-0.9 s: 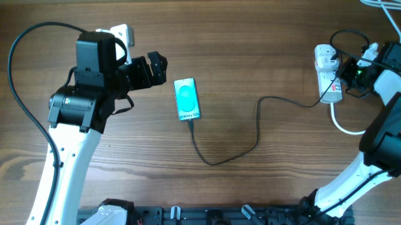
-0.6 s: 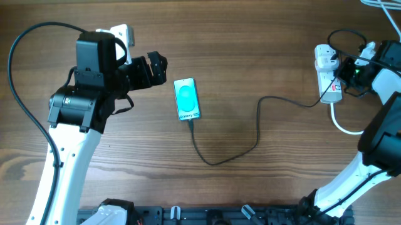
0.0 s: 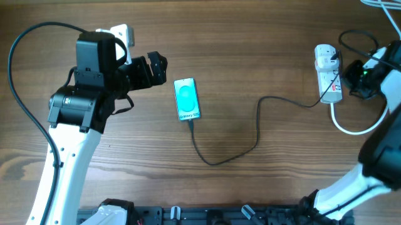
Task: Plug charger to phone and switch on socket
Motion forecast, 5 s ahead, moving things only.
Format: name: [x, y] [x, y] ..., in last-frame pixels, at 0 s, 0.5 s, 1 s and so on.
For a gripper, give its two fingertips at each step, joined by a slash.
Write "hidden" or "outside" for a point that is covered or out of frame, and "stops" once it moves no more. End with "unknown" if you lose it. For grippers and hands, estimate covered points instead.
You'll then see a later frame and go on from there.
robot's left gripper: [133, 66]/[165, 61] [133, 66]/[165, 61] [133, 66]/[165, 61] [133, 66]/[165, 61] [133, 66]/[165, 61] [133, 66]/[165, 61] [133, 66]/[165, 61] [133, 66]/[165, 61] [133, 66]/[165, 61] [103, 76]/[136, 70] [104, 103]/[136, 103]
robot's right gripper: [345, 75]/[346, 75] [357, 64]/[357, 64] [313, 93]/[317, 92] [298, 91]/[332, 92] [302, 75]/[339, 72] [292, 100]/[332, 92] [285, 114]/[321, 107] [283, 117]/[317, 112] stops

